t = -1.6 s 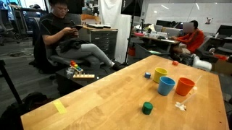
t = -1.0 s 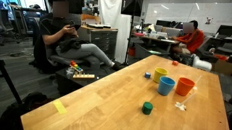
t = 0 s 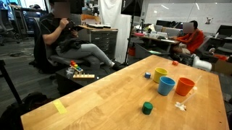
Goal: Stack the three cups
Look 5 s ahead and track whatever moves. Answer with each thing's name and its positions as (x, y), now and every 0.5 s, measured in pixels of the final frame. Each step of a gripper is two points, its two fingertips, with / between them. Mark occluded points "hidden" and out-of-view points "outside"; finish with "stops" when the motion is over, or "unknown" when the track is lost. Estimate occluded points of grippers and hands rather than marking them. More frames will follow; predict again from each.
gripper: outside outside outside (207, 59)/(194, 60) (182, 55)/(167, 55) (170, 59)/(155, 59) (170, 64)/(156, 65) (171, 69)/(157, 70) (172, 76)/(158, 77) (170, 80)/(157, 81) (165, 83)/(155, 84)

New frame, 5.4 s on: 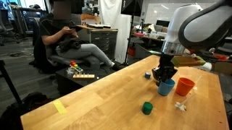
blue cup: (166, 86) (166, 87) (172, 82) (184, 74) (196, 66) (199, 68) (202, 70) (197, 73) (193, 77) (188, 82) (187, 83)
gripper: (161, 85)/(157, 86) (161, 85)/(160, 85) (167, 80)/(166, 80) (177, 67)/(176, 67) (190, 63)/(190, 63) (199, 66)/(198, 66) (197, 67)/(196, 67) (193, 70)/(192, 69) (190, 73)/(189, 72) (190, 75)/(185, 75) (194, 74)/(180, 72)

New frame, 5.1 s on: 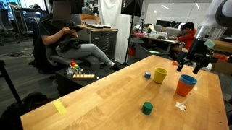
blue cup: (187, 83) (187, 83) (187, 83) (187, 83) (187, 84) (188, 84) (189, 85) (191, 86) (191, 83) (190, 74) (184, 60)
orange cup: (185, 87) (185, 87) (185, 87) (185, 87) (185, 87) (186, 87) (187, 87) (189, 89) (189, 86) (187, 76) (182, 62)
gripper: (194, 73)/(179, 72) (188, 72)/(174, 71) (190, 75)/(176, 74) (193, 77)/(179, 77) (193, 81)/(179, 81) (192, 86)/(178, 86) (188, 88)/(180, 88) (184, 87)/(183, 87) (184, 85)/(182, 85) (183, 75)/(182, 74) (177, 60)/(176, 60)

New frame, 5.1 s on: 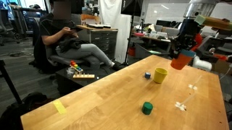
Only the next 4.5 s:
blue cup: (183, 58) (178, 57) (172, 56) (168, 59) (167, 64) (166, 65) (163, 69) (162, 70) stops
orange cup: (181, 61) (176, 60) (170, 59) (167, 62) (165, 66) (164, 68) (162, 71) stops
gripper: (177, 59)/(175, 59) (170, 52)/(169, 52) (165, 54)/(164, 54) (162, 61)/(161, 61) (161, 65)/(160, 65) (162, 65)/(161, 65) (165, 66)/(158, 65) (168, 63)/(155, 62) (168, 55)/(155, 54) (188, 66)/(178, 71)

